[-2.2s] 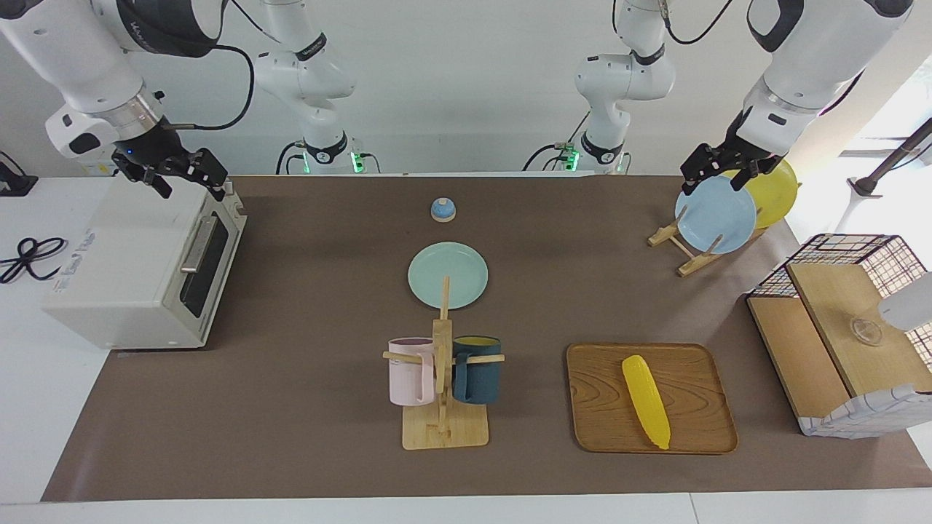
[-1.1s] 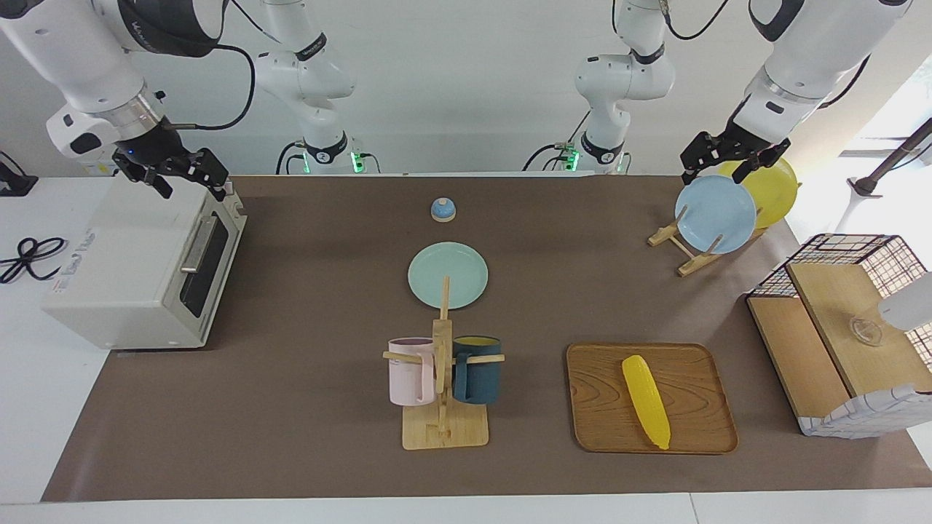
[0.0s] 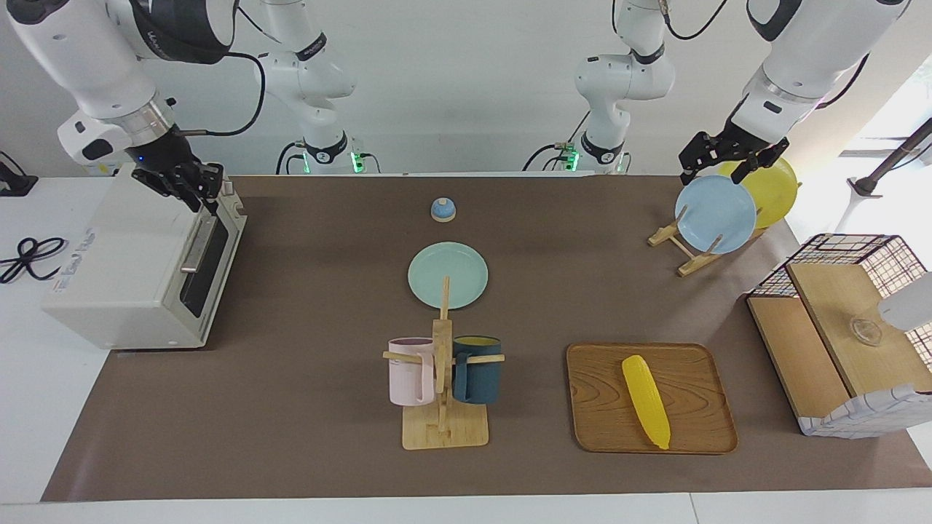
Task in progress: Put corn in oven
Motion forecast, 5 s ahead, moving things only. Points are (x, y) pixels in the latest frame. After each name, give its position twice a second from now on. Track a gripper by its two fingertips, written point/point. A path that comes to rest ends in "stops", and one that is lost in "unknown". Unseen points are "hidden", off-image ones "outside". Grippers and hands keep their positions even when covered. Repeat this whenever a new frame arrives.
yellow corn cob: (647, 400) (647, 400) (647, 400) (647, 400) (647, 400) (652, 401) (653, 400) (649, 398) (645, 395) (578, 350) (484, 285)
oven door with glass window: (210, 266) (210, 266) (210, 266) (210, 266) (210, 266) (212, 266) (221, 270) (232, 275) (244, 279) (250, 283) (253, 287)
robot's left gripper: (688, 181)/(735, 179) (693, 194)/(741, 192) (676, 267)/(722, 264) (652, 347)/(696, 345) (649, 384)/(692, 381) (639, 390)/(681, 389) (638, 394)/(678, 392) (636, 398)/(660, 398) (630, 386)/(653, 386) (560, 310)/(585, 309) (467, 278)/(490, 277)
robot's right gripper: (196, 207)/(215, 207) (208, 232)/(208, 232) (206, 236)/(207, 236) (195, 238)/(196, 238) (195, 240)/(196, 240) (202, 242)/(203, 242) (228, 255)/(229, 255) (265, 276)/(265, 276) (284, 291)/(284, 291) (293, 301)/(294, 301) (294, 302)/(294, 302)

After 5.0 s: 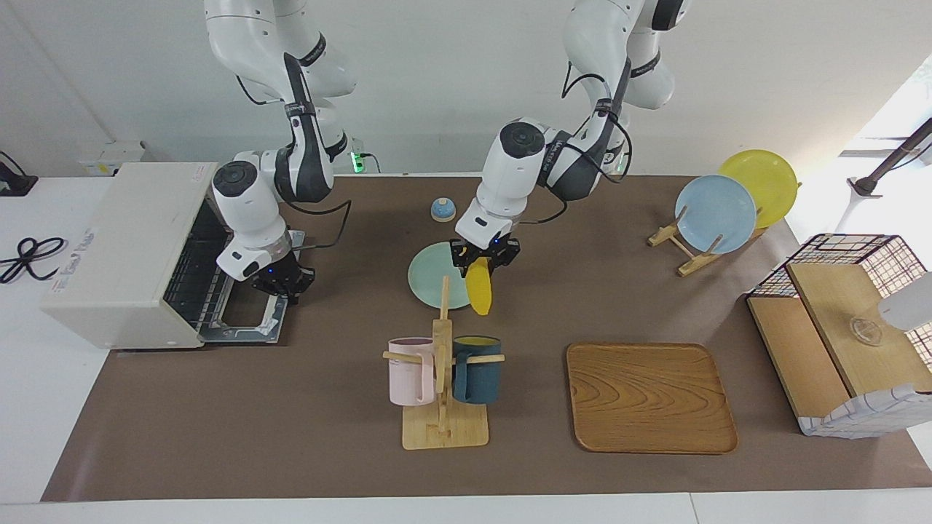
yellow corn cob: (478, 281) (456, 273) (450, 272) stops
robot's left gripper: (465, 277)/(487, 276) (441, 269)/(462, 269) (439, 269)/(460, 269) (439, 272)/(471, 272) (481, 284)/(520, 283) (602, 276)/(646, 274) (679, 225)/(724, 221) (686, 192)/(731, 189) stops
robot's right gripper: (294, 302)/(294, 302) (295, 302)/(295, 302) (300, 304)/(301, 304) (280, 292)/(293, 291) (267, 280)/(311, 278) (296, 268)/(341, 265) (384, 253)/(429, 253) (453, 254)/(493, 255) (470, 269)/(506, 269) (479, 276)/(500, 275) (481, 275)/(487, 275)

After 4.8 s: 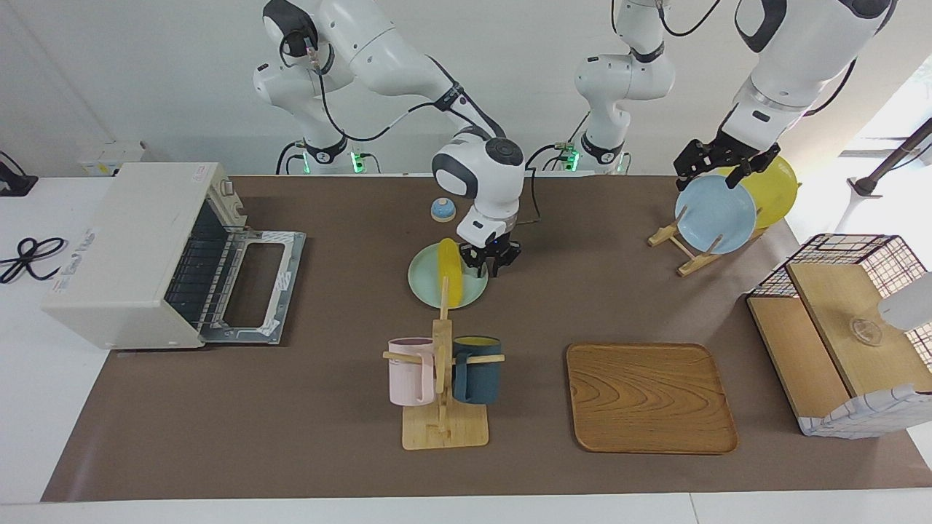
yellow corn cob: (450, 272) (430, 269) (404, 264) (334, 266) (260, 269) (205, 275) (195, 271) (202, 269) stops
light green plate: (447, 275) (431, 272) (406, 265) (339, 268) (262, 272) (210, 276) stops
robot's right gripper: (478, 276)/(495, 275) (470, 269)/(471, 269) (427, 261)/(428, 261) (343, 267)/(344, 267) (280, 271)/(281, 271) (253, 272)/(254, 272) (243, 270)/(245, 270) (240, 269)/(252, 269) (242, 266)/(263, 267) (302, 275)/(303, 275) (323, 289)/(323, 289)

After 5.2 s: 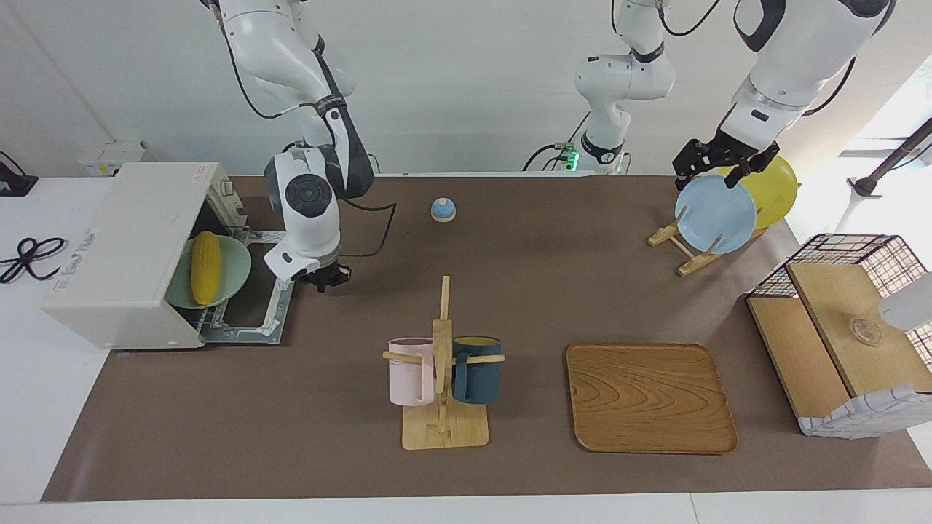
yellow corn cob: (205, 268) (205, 268) (204, 267) (193, 266) (178, 265) hidden hidden hidden hidden hidden hidden
light green plate: (207, 271) (207, 271) (206, 270) (196, 268) (181, 266) hidden hidden hidden hidden hidden hidden
oven door with glass window: (255, 287) (255, 287) (254, 286) (246, 280) (223, 270) (211, 266) stops
robot's right gripper: (319, 289)/(320, 290) (300, 291)/(300, 291) (295, 291)/(295, 291) (275, 273)/(275, 273) (221, 249)/(221, 250) (206, 245)/(206, 245) (210, 230)/(211, 230) (210, 207)/(245, 205) (214, 191)/(265, 190) stops

